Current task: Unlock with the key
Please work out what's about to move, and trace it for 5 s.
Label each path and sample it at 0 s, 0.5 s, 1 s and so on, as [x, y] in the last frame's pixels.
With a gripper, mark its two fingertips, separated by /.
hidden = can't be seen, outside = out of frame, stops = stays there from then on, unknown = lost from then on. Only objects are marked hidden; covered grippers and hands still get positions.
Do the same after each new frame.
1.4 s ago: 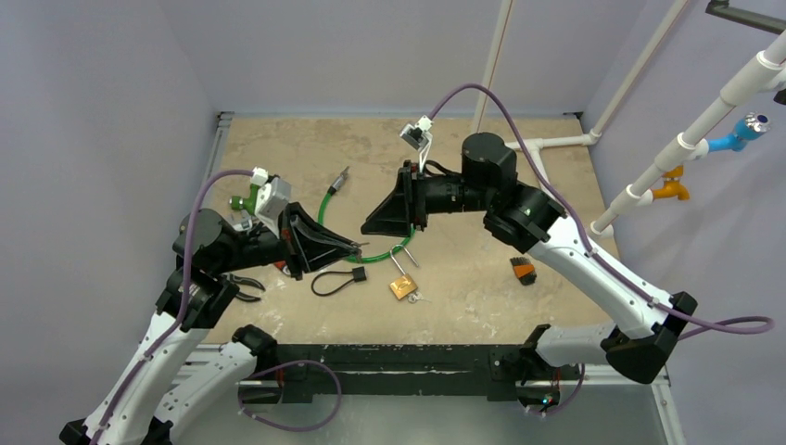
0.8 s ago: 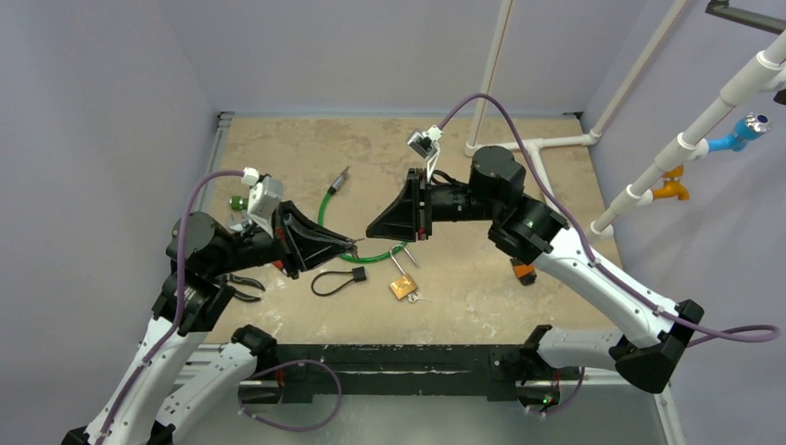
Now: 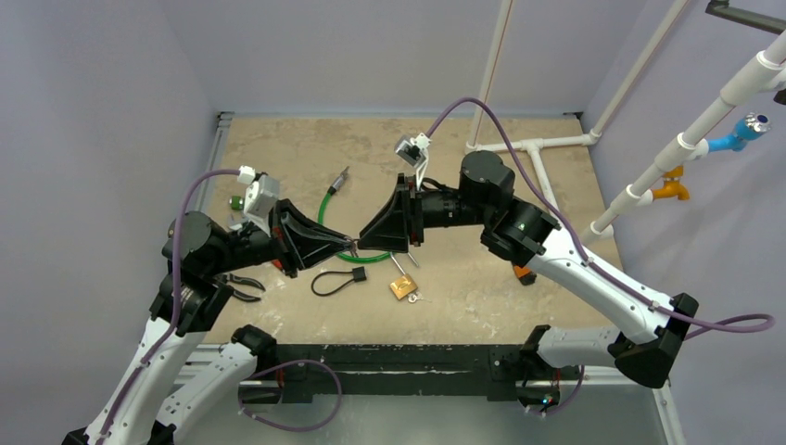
small silver keys: [354, 245] [350, 248] [347, 252] [346, 258] [347, 269] [349, 278] [348, 282] [348, 269] [348, 243] [344, 236] [340, 241]
robot's left gripper: [351, 239]/[352, 241] [350, 237]/[351, 239] [352, 235]/[357, 277] [344, 234]/[346, 280] [347, 259]/[346, 282] [348, 275]/[348, 277] [349, 280]/[349, 282] [350, 257]/[350, 258] [347, 229]/[347, 231] [341, 227]/[342, 229] [340, 229]/[340, 231]
robot's right gripper: [358, 243]/[360, 235] [356, 234]/[356, 233] [358, 229]/[358, 228] [347, 263]/[347, 261] [350, 271]/[351, 270] [346, 273]/[347, 271] [337, 275]/[337, 273] [353, 273]/[361, 244] [353, 252]/[364, 226] [345, 228]/[346, 225] [342, 230]/[345, 221]

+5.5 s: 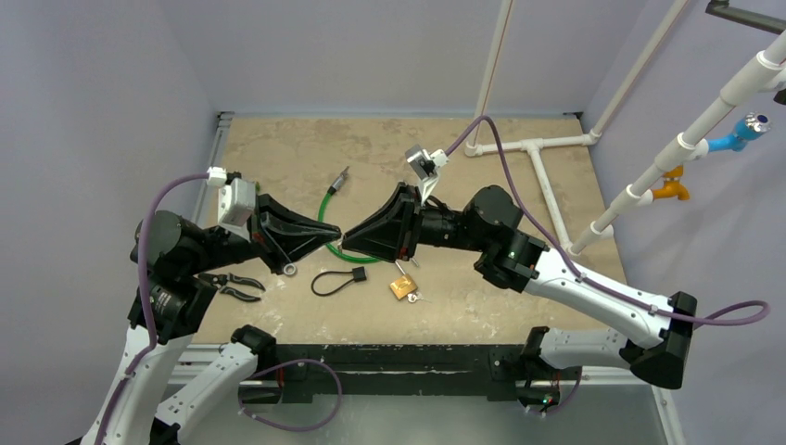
small silver keys: [340, 243] [340, 243] [338, 245] [340, 243] [348, 235] [357, 246] [353, 256] [351, 260] [350, 262] [347, 270] [340, 260]
robot's left gripper: [340, 228]/[340, 230] [339, 229]/[339, 231] [338, 230]/[338, 232] [339, 226]/[340, 228] [340, 231]/[342, 243] [342, 237]/[343, 254] [352, 245]/[349, 281] [355, 259]/[354, 263] [349, 264]/[348, 266] [341, 274]/[340, 277] [344, 262]/[344, 264]
robot's right gripper: [343, 241]/[344, 236] [343, 241]/[343, 238] [341, 240]/[341, 239] [345, 235]/[345, 234] [353, 227]/[353, 226] [362, 241]/[362, 240] [357, 253]/[358, 251] [354, 252]/[354, 251] [357, 254]/[357, 253] [358, 256]/[358, 255] [342, 275]/[343, 258]

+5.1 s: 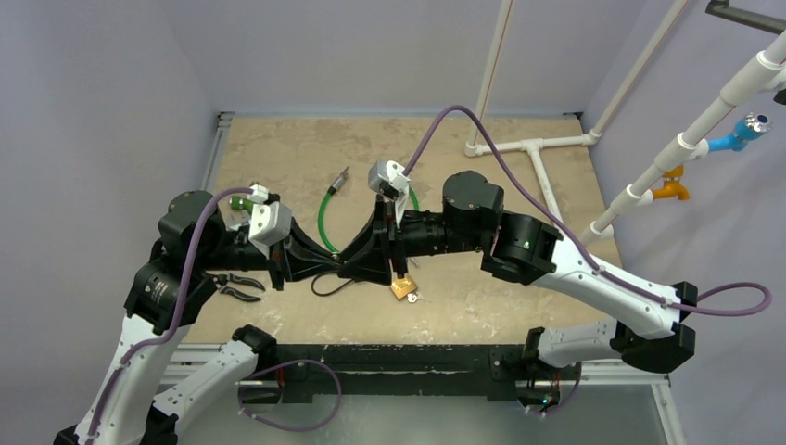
small silver keys: [338, 257] [339, 258] [340, 259] hidden [345, 268] [351, 263] [355, 261] [348, 275] [345, 278] stops
robot's left gripper: [344, 261]/[344, 264] [343, 264]/[343, 266] [343, 264]/[343, 267] [342, 263]/[342, 265] [339, 266]/[339, 268] [337, 273]/[332, 301] [336, 248]/[338, 269] [342, 278]/[338, 290] [339, 273]/[337, 287] stops
robot's right gripper: [338, 270]/[340, 256] [339, 257]/[345, 235] [329, 264]/[336, 243] [338, 257]/[338, 255] [349, 262]/[350, 260] [361, 262]/[361, 260] [362, 258]/[362, 256] [355, 278]/[355, 275] [354, 279]/[354, 277] stops

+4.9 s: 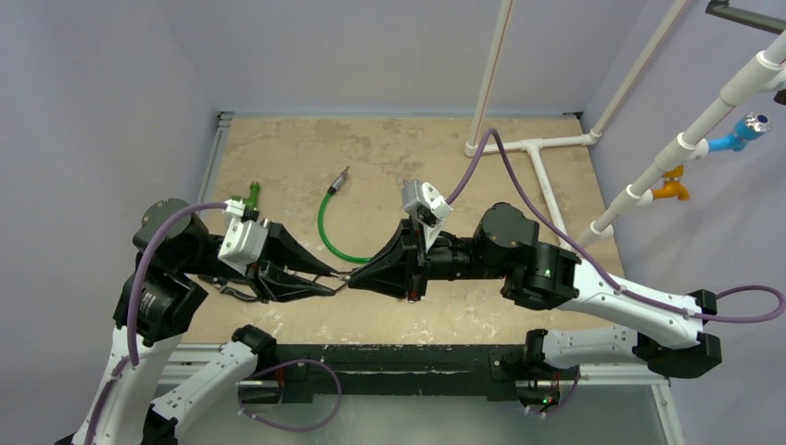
small silver keys: [343, 280] [346, 282] [346, 276] [341, 263] [331, 266] [325, 270] [321, 271] [319, 271] [319, 271] [322, 273] [352, 277]
robot's left gripper: [338, 274]/[335, 288] [337, 276]/[337, 279] [337, 275]/[337, 277] [334, 259]/[334, 261] [323, 264]/[323, 266] [320, 269]/[320, 271] [319, 268]/[319, 270] [318, 267]/[318, 269] [317, 265]/[317, 267] [314, 267]/[314, 269] [314, 229]/[323, 280]
robot's right gripper: [349, 279]/[349, 277] [348, 279]/[348, 276] [369, 270]/[377, 237] [334, 276]/[341, 249] [332, 277]/[339, 245] [329, 268]/[330, 258] [325, 275]/[325, 269] [322, 272]/[322, 271] [322, 280]/[322, 270] [317, 274]/[317, 272] [350, 269]/[350, 268]

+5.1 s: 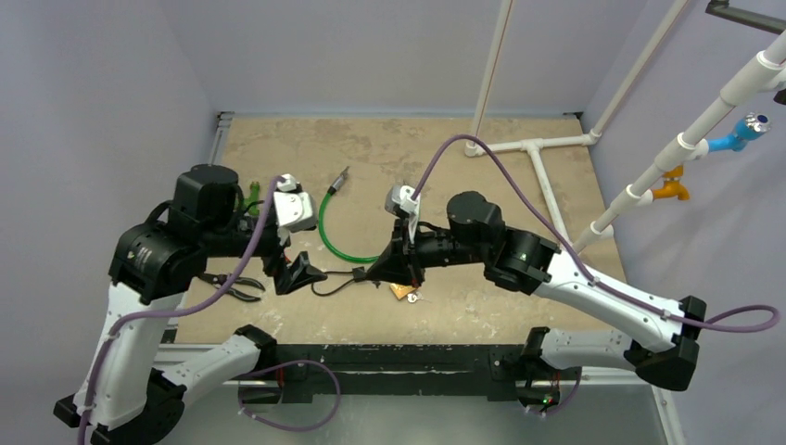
small silver keys: [368, 279] [412, 280] [422, 268] [418, 263] [417, 262] [410, 259] [404, 257] [397, 254] [390, 252] [383, 249] [376, 247]
black cable-loop padlock: [339, 282] [339, 282] [339, 282] [339, 282] [339, 281] [335, 275] [331, 269] [326, 263] [322, 256] [318, 250] [314, 244]
robot's left gripper: [317, 226]/[328, 274] [336, 254]/[346, 280] [349, 257]/[357, 282] [355, 256]/[361, 278] [354, 255]/[362, 278] [355, 265]/[362, 288] [356, 272]/[360, 283] [338, 251]/[339, 267] [314, 248]/[317, 264] [300, 254]/[304, 267] [311, 231]/[312, 244]
robot's right gripper: [366, 275]/[367, 273] [413, 273]/[413, 272] [419, 261]/[420, 260] [416, 256]/[417, 255] [416, 256]/[416, 255] [416, 255]/[417, 254] [417, 253]/[418, 252] [413, 244]/[414, 242] [386, 260]/[386, 258] [375, 255]/[375, 253] [364, 242]/[365, 241]

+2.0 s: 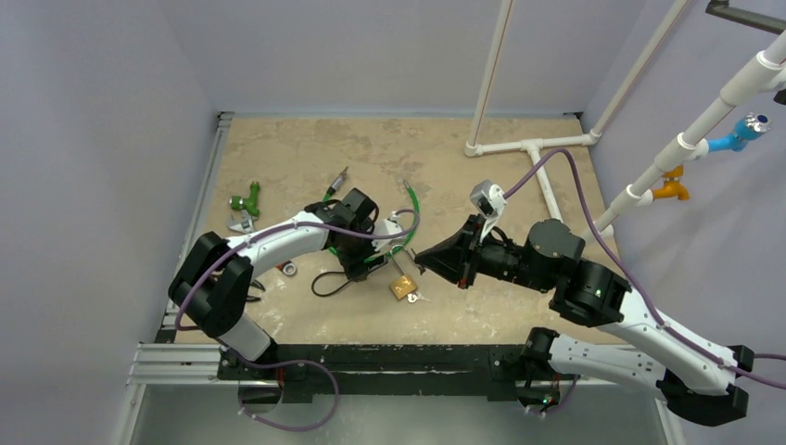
small silver keys: [418, 262] [411, 259] [404, 257] [397, 254] [390, 252] [383, 249] [376, 247] [370, 245] [363, 242] [356, 240] [349, 237]
black cable-loop padlock: [339, 282] [335, 275] [331, 269] [327, 263] [322, 257] [318, 250] [314, 244] [310, 238] [306, 232] [302, 225] [297, 219]
robot's left gripper: [354, 254]/[362, 278] [354, 265]/[362, 288] [357, 272]/[360, 282] [340, 252]/[341, 267] [315, 248]/[317, 264] [300, 254]/[304, 267] [309, 233]/[311, 246] [305, 209]/[304, 219] [304, 196]/[302, 205] stops
robot's right gripper: [416, 256]/[416, 255] [416, 255]/[417, 254] [417, 253]/[418, 252] [414, 244]/[414, 242] [386, 260]/[387, 258] [375, 255]/[375, 253] [365, 243]/[366, 241] [345, 231]/[345, 230] [334, 224]/[335, 223] [325, 220]/[326, 218] [319, 224]/[320, 223]

